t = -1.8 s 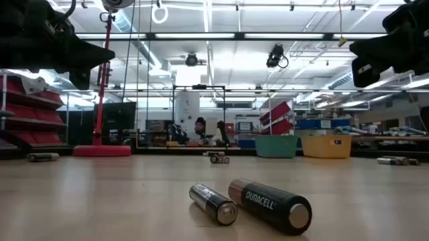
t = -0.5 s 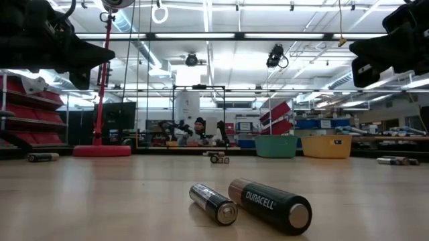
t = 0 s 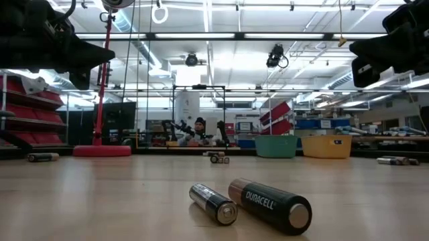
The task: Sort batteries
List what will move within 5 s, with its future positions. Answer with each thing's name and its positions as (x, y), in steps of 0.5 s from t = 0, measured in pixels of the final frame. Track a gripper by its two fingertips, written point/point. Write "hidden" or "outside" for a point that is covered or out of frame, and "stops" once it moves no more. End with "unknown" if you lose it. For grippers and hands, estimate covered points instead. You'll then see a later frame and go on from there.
robot's left gripper: (114, 56)/(114, 55) (114, 54)/(114, 53) (114, 40)/(113, 38) (121, 72)/(120, 68) (124, 93)/(125, 86) (125, 96)/(127, 91) (136, 99)/(139, 95) (149, 112)/(151, 112) (161, 127)/(165, 129) (159, 138)/(163, 140) (163, 134)/(167, 136)
robot's right gripper: (352, 47)/(351, 47) (348, 42)/(348, 42) (332, 32)/(332, 32) (296, 55)/(297, 57) (260, 78)/(262, 79) (237, 97)/(238, 98) (226, 120)/(228, 120) (226, 137)/(226, 136) (223, 145)/(223, 144) (221, 150)/(221, 149) (221, 149)/(221, 148)

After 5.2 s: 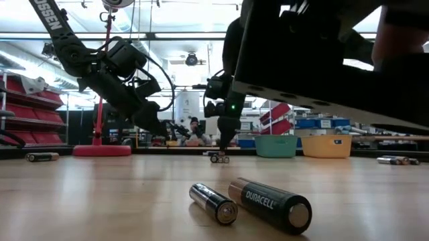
black and copper AA battery: (217, 154) (217, 154) (218, 154) (219, 153) (227, 150) (245, 141) (263, 132) hidden hidden hidden hidden
robot's right gripper: (221, 150)/(221, 149) (222, 151)/(222, 150) (223, 155)/(223, 155) (223, 156)/(223, 155) (227, 152)/(227, 152) (244, 126)/(244, 127) (269, 125)/(269, 125) (273, 136)/(274, 136) (271, 137)/(273, 137) (272, 132)/(273, 130) (245, 127)/(245, 125)

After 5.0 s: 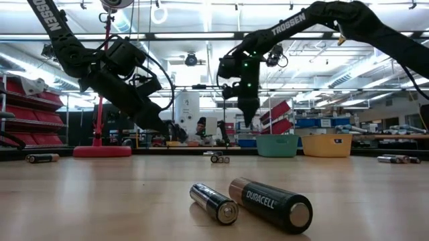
black and copper AA battery: (215, 154) (215, 154) (215, 154) (215, 154) (215, 154) (215, 154) (219, 154) (224, 153) (226, 153) (227, 153) (237, 127)
robot's left gripper: (164, 128)/(168, 131) (159, 134)/(163, 137) (160, 134)/(164, 137) (161, 134)/(165, 136) (162, 134)/(166, 136) (168, 126)/(173, 127) stops
robot's right gripper: (245, 127)/(245, 125) (216, 117)/(215, 116) (210, 130)/(211, 130) (217, 140)/(217, 139) (219, 147)/(219, 146) (219, 152)/(218, 151) (219, 152)/(219, 151) (231, 155)/(231, 155) (232, 156)/(231, 156) (232, 154)/(232, 154) (242, 125)/(242, 125)

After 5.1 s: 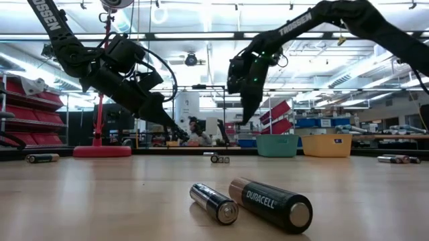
black and copper AA battery: (238, 123) (265, 124) hidden hidden hidden hidden hidden hidden hidden hidden hidden
robot's left gripper: (171, 124)/(175, 125) (171, 123)/(175, 124) (172, 124)/(176, 125) (173, 124)/(177, 125) (178, 125)/(179, 125) (176, 127)/(177, 128) (178, 124)/(179, 126) (180, 122)/(181, 123) stops
robot's right gripper: (246, 123)/(246, 123) (269, 124)/(269, 125) (281, 143)/(281, 143) (271, 134)/(273, 134) (238, 104)/(240, 105) (210, 103)/(211, 103) (209, 139)/(211, 140) (211, 152)/(214, 149) (212, 164)/(213, 162) (214, 165)/(215, 163) (213, 150)/(215, 151)

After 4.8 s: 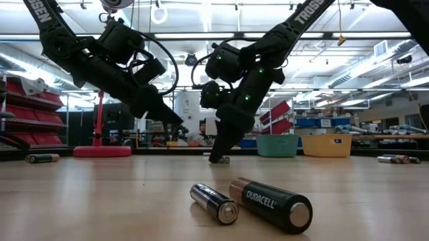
slim AAA battery: (221, 160) (234, 160) (247, 160) (261, 160) (275, 159) (292, 159) (303, 160) (287, 159) (269, 159) (258, 159) (247, 159)
black and copper AAA battery: (227, 160) (245, 160) (264, 160) (284, 160) (305, 160) (328, 160) (317, 160) (289, 160) (265, 160) (251, 160) (238, 160)
robot's left gripper: (180, 120)/(182, 122) (180, 121)/(181, 123) (179, 121)/(181, 123) (177, 125)/(178, 127) (176, 127)/(177, 129) (183, 115)/(184, 117) (183, 115)/(185, 117) (182, 116)/(184, 118) (188, 124)/(188, 124) (208, 138)/(208, 138) (213, 144)/(214, 144)
robot's right gripper: (213, 161)/(214, 160) (217, 122)/(220, 124) (258, 125)/(264, 124) (274, 133)/(284, 129) (314, 125)/(324, 124) (338, 152)/(341, 152) (335, 163)/(337, 162) (308, 151)/(310, 152) (285, 140)/(287, 141) (262, 141)/(262, 141) (257, 157)/(258, 157)

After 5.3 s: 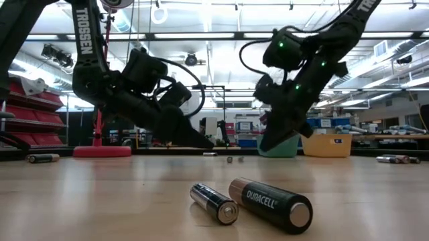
black and copper AA battery: (395, 160) (395, 160) (395, 160) (399, 160) (404, 159) (389, 145) (316, 123) hidden hidden hidden hidden
silver and black AAA battery: (388, 161) (388, 161) (388, 161) (388, 161) (388, 161) (381, 160) (367, 161) (364, 161) (367, 161) (376, 160) (381, 160)
robot's left gripper: (212, 146)/(213, 146) (209, 149)/(211, 150) (209, 149)/(211, 150) (208, 149)/(210, 151) (208, 149)/(210, 151) (208, 149)/(210, 151) (208, 149)/(210, 151) (203, 159)/(205, 160) (202, 159)/(204, 161) (158, 153)/(158, 153) (85, 149)/(92, 151)
robot's right gripper: (262, 148)/(263, 148) (348, 139)/(352, 139) (382, 144)/(388, 142) (396, 160)/(401, 158) (400, 166)/(403, 165) (380, 147)/(382, 147) (306, 122)/(309, 122) (278, 135)/(282, 136) (270, 106)/(276, 109) (255, 97)/(259, 100) (234, 109)/(239, 112)

